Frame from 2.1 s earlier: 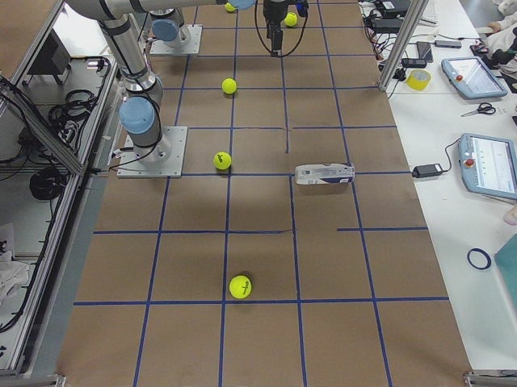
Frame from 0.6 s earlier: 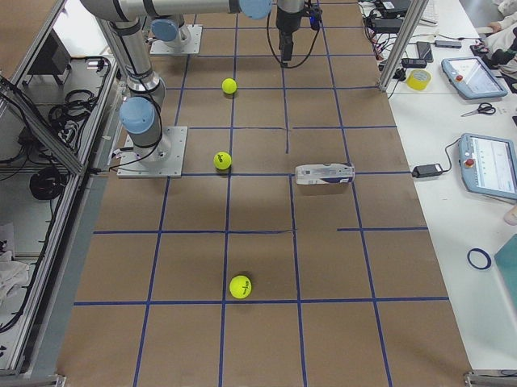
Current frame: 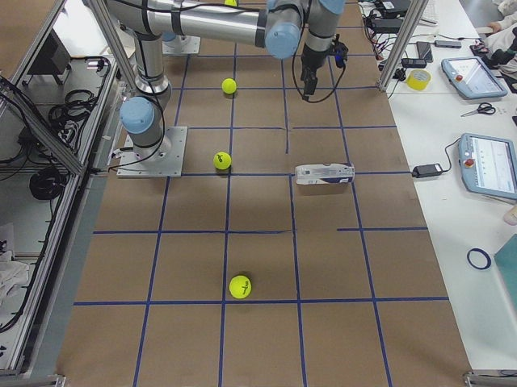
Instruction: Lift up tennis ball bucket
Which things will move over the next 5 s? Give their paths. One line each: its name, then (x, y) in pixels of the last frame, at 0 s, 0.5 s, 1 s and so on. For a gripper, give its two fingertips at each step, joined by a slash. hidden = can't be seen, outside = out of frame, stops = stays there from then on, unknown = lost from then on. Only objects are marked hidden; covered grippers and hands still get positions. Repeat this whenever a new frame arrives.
clear tennis ball can with white label: (325, 174) (325, 174) (325, 174) (325, 175) (325, 166) (326, 143) (326, 120) (313, 96) (301, 81) (291, 72) (282, 65)
left gripper: (306, 100)/(307, 92) (320, 144)/(320, 132) (333, 185)/(332, 169) (331, 187)/(330, 170) (332, 178)/(330, 161) (335, 151)/(330, 136) (338, 125)/(330, 112) (325, 95)/(313, 87) (312, 76)/(298, 72) (301, 66)/(285, 64) (290, 56)/(274, 56)

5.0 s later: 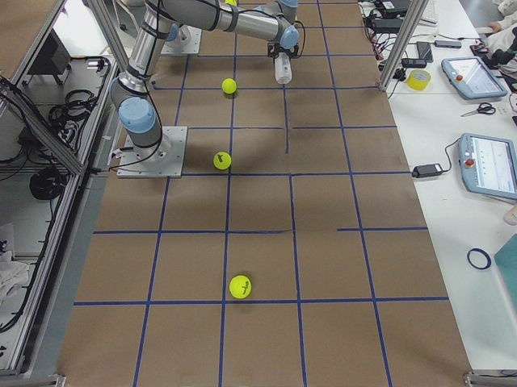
left gripper: (290, 56)/(274, 56) (291, 57)/(273, 57) (292, 58)/(273, 58) (293, 59)/(272, 59) (300, 67)/(283, 64) (306, 76)/(294, 68) (308, 80)/(302, 72) (304, 78)/(303, 71) (298, 72)/(298, 65) (289, 69)/(289, 61) (287, 65)/(287, 58)

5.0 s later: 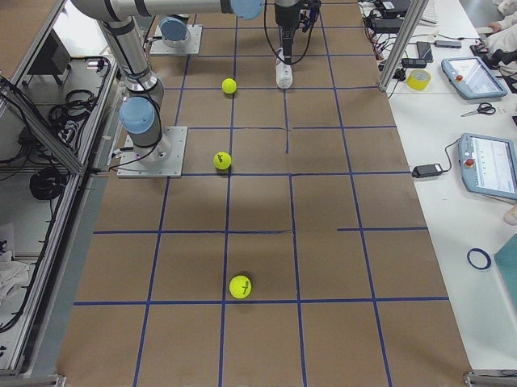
clear tennis ball can with white label: (284, 69) (284, 66) (288, 62) (299, 55) (309, 48) stops
right gripper: (278, 48)/(293, 48) (278, 47)/(293, 47) (282, 44)/(297, 44) (292, 38)/(307, 38) (303, 32)/(317, 32) (307, 30)/(322, 30) (306, 30)/(322, 30) outside outside outside outside

